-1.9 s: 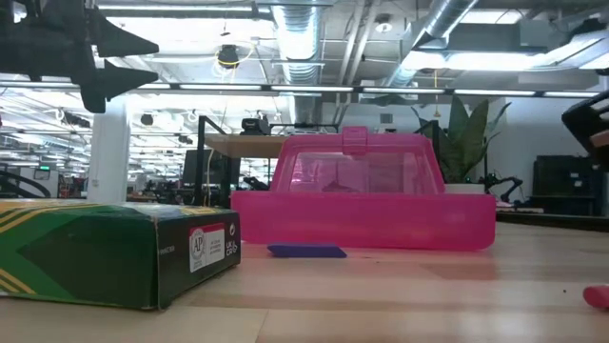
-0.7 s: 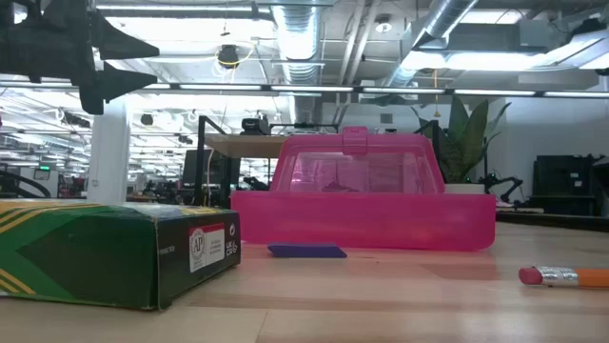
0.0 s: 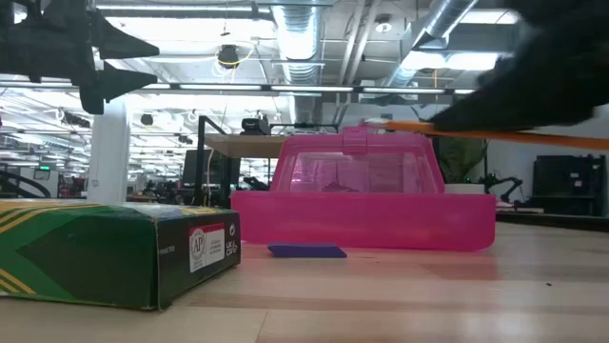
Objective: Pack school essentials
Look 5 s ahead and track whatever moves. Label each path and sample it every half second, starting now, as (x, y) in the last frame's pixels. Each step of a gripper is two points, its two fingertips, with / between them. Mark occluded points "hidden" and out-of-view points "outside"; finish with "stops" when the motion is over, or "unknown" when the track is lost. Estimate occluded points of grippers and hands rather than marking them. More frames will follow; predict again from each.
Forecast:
orange pencil: (500, 134) (392, 139) hidden hidden hidden hidden hidden hidden hidden hidden hidden
green and yellow crayon box: (112, 252) (112, 252) (112, 252) (112, 252) (112, 252) (113, 252) (113, 254) (114, 254) (119, 256) (128, 263) (154, 272)
robot's right gripper: (411, 123)/(410, 123) (326, 129)/(326, 130) (302, 193)/(305, 194) (291, 180)/(305, 183) (239, 41)/(252, 70) outside/(108, 75) outside/(109, 177) outside/(107, 197) outside/(98, 189) (85, 187)/(194, 195) (101, 150)/(192, 189)

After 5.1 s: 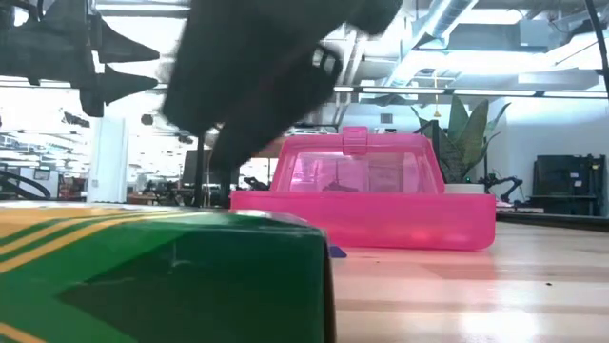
green and yellow crayon box: (160, 274) (160, 274) (160, 274) (160, 274) (160, 274) (161, 274) (167, 272) (172, 258) (185, 136) (220, 101) (268, 142)
robot's right gripper: (142, 98)/(204, 154) outside/(218, 61) outside/(206, 79) outside/(188, 88) outside/(123, 24) outside/(150, 162) (76, 252)/(200, 231) (106, 240)/(183, 241) (96, 124)/(161, 164) (289, 65)/(292, 83) (323, 140)/(330, 143)

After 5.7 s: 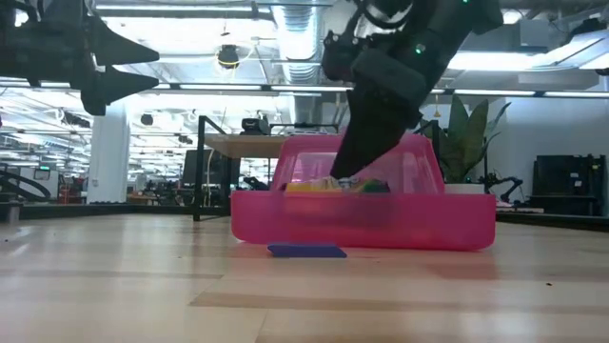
green and yellow crayon box: (337, 200) (335, 203) (335, 208) (335, 211) (332, 212) (330, 212) (330, 212) (324, 205) (314, 193) (306, 189) (306, 209)
pink plastic pencil case: (362, 197) (362, 197) (362, 197) (362, 198) (357, 198) (353, 198) (353, 198) (350, 180) (344, 150) (337, 139) (324, 191)
robot's right gripper: (321, 171)/(331, 175) (307, 126)/(323, 128) (331, 178)/(337, 175) (318, 176)/(319, 175) (315, 207)/(316, 207) (308, 123)/(309, 124) (288, 97)/(288, 124) (270, 192)/(280, 197) (279, 239)/(287, 230) (262, 210)/(272, 213) (269, 209)/(282, 210)

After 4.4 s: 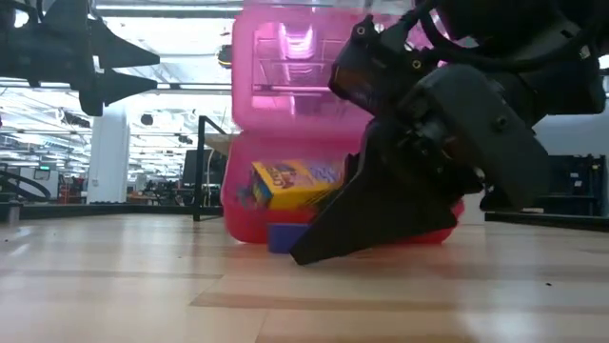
green and yellow crayon box: (306, 184) (306, 209) (306, 209) (306, 209) (306, 209) (306, 209) (306, 209) hidden (306, 209) (306, 209) hidden
blue eraser: (301, 239) (298, 252) (298, 252) (294, 253) (297, 250) (267, 255) (225, 263) (215, 264) stops
pink plastic pencil case: (340, 126) (324, 191) (323, 194) stops
robot's right gripper: (273, 241)/(283, 237) (258, 193)/(270, 198) (277, 223)/(292, 219) (268, 267)/(281, 259) (282, 216)/(284, 216) (284, 141)/(285, 142) (176, 217)/(211, 226) (205, 289)/(237, 274) (350, 201)/(360, 192) (190, 161)/(242, 170) (183, 224)/(239, 221)

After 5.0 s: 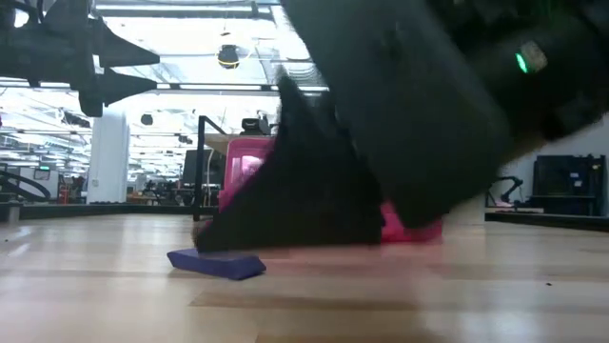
blue eraser: (217, 263) (215, 263) (223, 257) (230, 256) (275, 198) (333, 148) (379, 181) (380, 191) hidden hidden hidden
robot's right gripper: (183, 224)/(239, 221) (174, 265)/(233, 254) (220, 298)/(242, 288) (220, 267)/(230, 263) (225, 162)/(233, 160) (324, 134)/(327, 131) (358, 180)/(361, 177) (343, 169)/(357, 159) (302, 90)/(314, 81) (281, 130)/(291, 117) (288, 147)/(296, 136)

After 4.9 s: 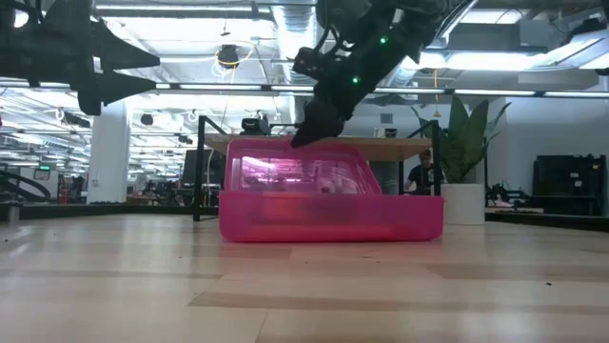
orange pencil: (316, 232) (316, 233) (232, 247) (244, 303) hidden hidden hidden (304, 278) (304, 276) hidden hidden
green and yellow crayon box: (306, 209) (306, 209) (245, 213) (232, 229) hidden hidden hidden (281, 212) (279, 212) hidden hidden
pink plastic pencil case: (321, 194) (323, 195) (271, 193) (288, 216) (304, 171) (304, 171) (304, 141) (304, 186) (306, 183) (308, 197) (310, 211)
robot's left gripper: (155, 84)/(159, 64) (155, 84)/(159, 64) (155, 83)/(159, 63) (157, 81)/(158, 56) (158, 73)/(156, 45) (158, 69)/(155, 38) (158, 52)/(148, 14) (159, 54)/(150, 17) (159, 54)/(150, 17) (159, 54)/(150, 16) (157, 45)/(141, 1)
robot's right gripper: (287, 142)/(296, 131) (295, 142)/(297, 137) (290, 95)/(291, 94) (283, 87)/(284, 85) (283, 26)/(284, 25) outside outside outside outside outside/(296, 77) (274, 182)/(286, 198)

